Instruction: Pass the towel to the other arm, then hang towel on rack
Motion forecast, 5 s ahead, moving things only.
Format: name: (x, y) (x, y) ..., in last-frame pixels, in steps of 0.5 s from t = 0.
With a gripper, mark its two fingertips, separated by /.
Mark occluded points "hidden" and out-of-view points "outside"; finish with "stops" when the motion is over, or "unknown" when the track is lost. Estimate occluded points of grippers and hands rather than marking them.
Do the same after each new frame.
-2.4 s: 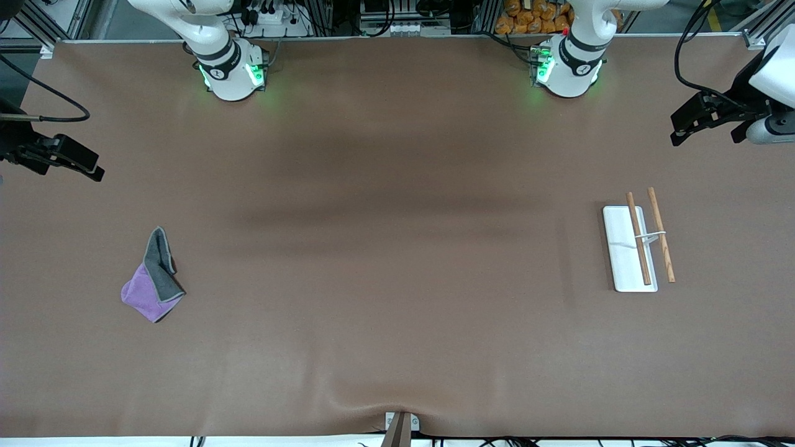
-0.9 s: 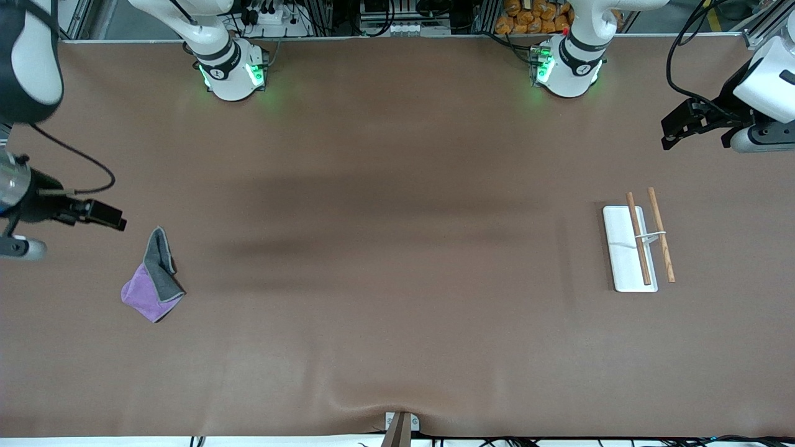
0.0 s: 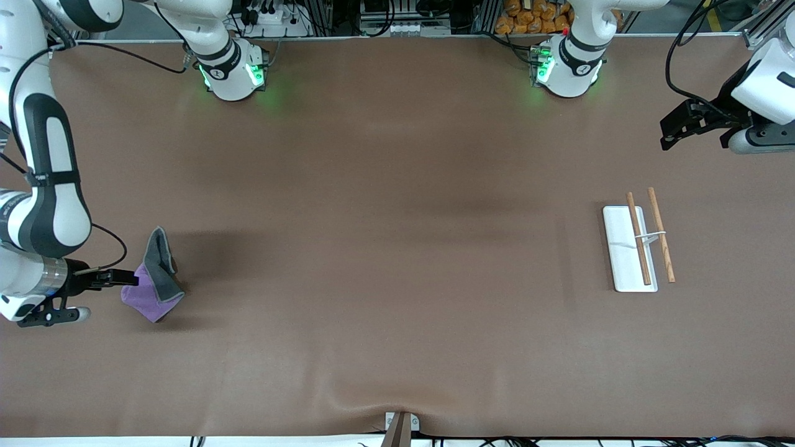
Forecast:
purple and grey towel: (154, 278) (154, 278) (154, 278) (155, 278) (178, 275) (205, 271) (232, 267) (278, 254) (323, 241) (382, 246) (429, 258)
robot's left gripper: (664, 146)/(719, 143) (664, 145)/(719, 142) (664, 144)/(718, 142) (663, 144)/(718, 142) (655, 143)/(710, 141) (653, 142)/(708, 141) (648, 142)/(703, 141) (641, 142)/(696, 143) (620, 152)/(674, 153) (580, 177)/(628, 179) (545, 192)/(586, 197)
robot's right gripper: (100, 286)/(135, 282) (115, 287)/(145, 283) (122, 294)/(148, 288) (132, 292)/(141, 290) (142, 286)/(143, 286) (170, 272)/(170, 272) (215, 260)/(215, 260) (263, 245)/(264, 245) (313, 229)/(313, 229) (374, 233)/(374, 234) (427, 246)/(427, 246)

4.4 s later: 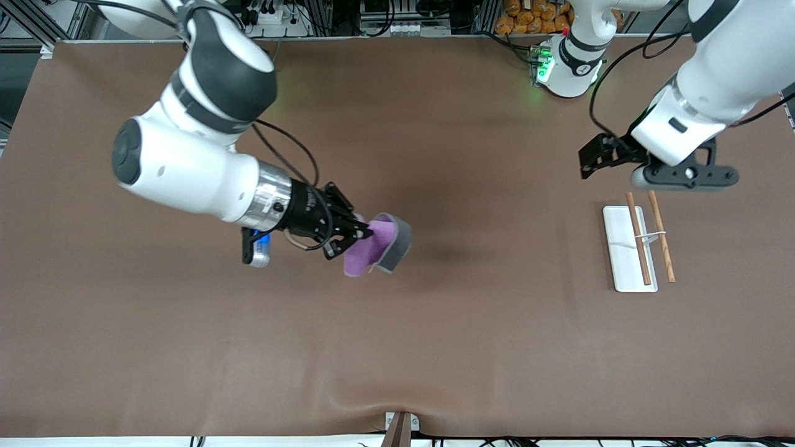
purple and grey towel: (376, 245) (424, 257) (451, 263) (456, 267) (455, 268) (455, 271) (455, 271) (455, 272) (467, 270) (525, 271) (547, 266)
robot's left gripper: (585, 173)/(633, 175) (548, 192)/(589, 196) (516, 204)/(553, 208) (484, 226)/(518, 229) (471, 236)/(505, 239) (469, 246)/(500, 248) (472, 249)/(491, 250) (475, 249)/(483, 249) (480, 250)/(481, 250) (513, 248)/(514, 248) (550, 242)/(550, 243)
robot's right gripper: (368, 232)/(369, 233) (421, 244)/(421, 245) (450, 251)/(450, 252) (454, 254)/(454, 255) (454, 255)/(453, 256) (454, 255)/(453, 256) (454, 255)/(453, 256) (453, 256)/(453, 257) (452, 257)/(452, 258) (452, 254)/(448, 265) (427, 232)/(417, 277)

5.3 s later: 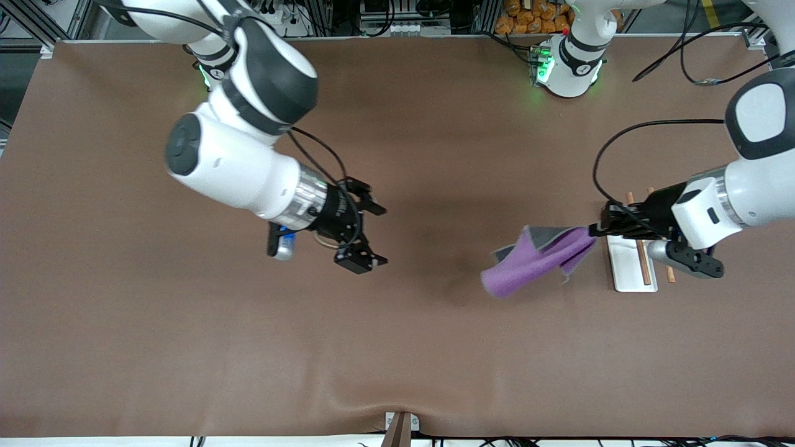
purple and grey towel: (539, 258) (635, 250) (623, 241) (637, 234) (652, 230) (658, 231) (655, 230) (642, 233) stops
robot's left gripper: (588, 232)/(588, 232) (635, 226)/(635, 226) (662, 222)/(662, 222) (686, 213)/(687, 213) (716, 215)/(716, 215) (723, 223)/(724, 223) (725, 223)/(727, 225) (719, 219)/(742, 235) (725, 219)/(759, 241) (680, 216)/(721, 227) (644, 209)/(691, 210)
robot's right gripper: (385, 215)/(386, 261) (309, 210)/(319, 255) (222, 202)/(246, 232) (108, 218)/(153, 221) (56, 190)/(110, 185) (69, 196)/(122, 191) (76, 181)/(128, 177) (62, 183)/(116, 179) (58, 180)/(114, 176) stops

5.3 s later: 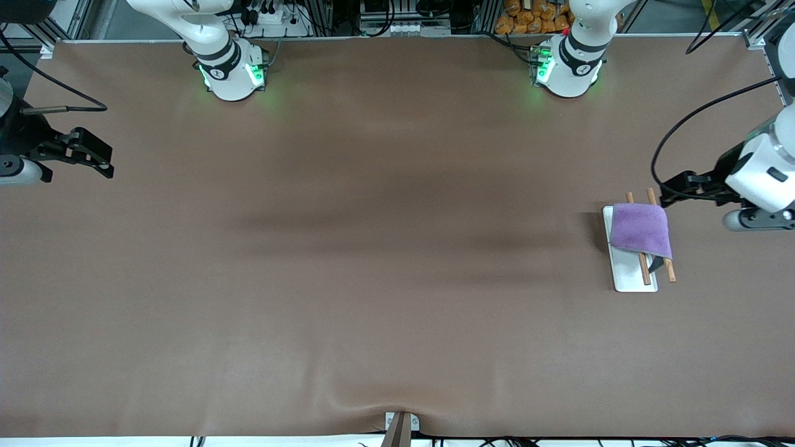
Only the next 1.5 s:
robot's left gripper: (664, 203)/(715, 201) (651, 194)/(706, 191) (658, 180)/(712, 175) (665, 158)/(721, 152)

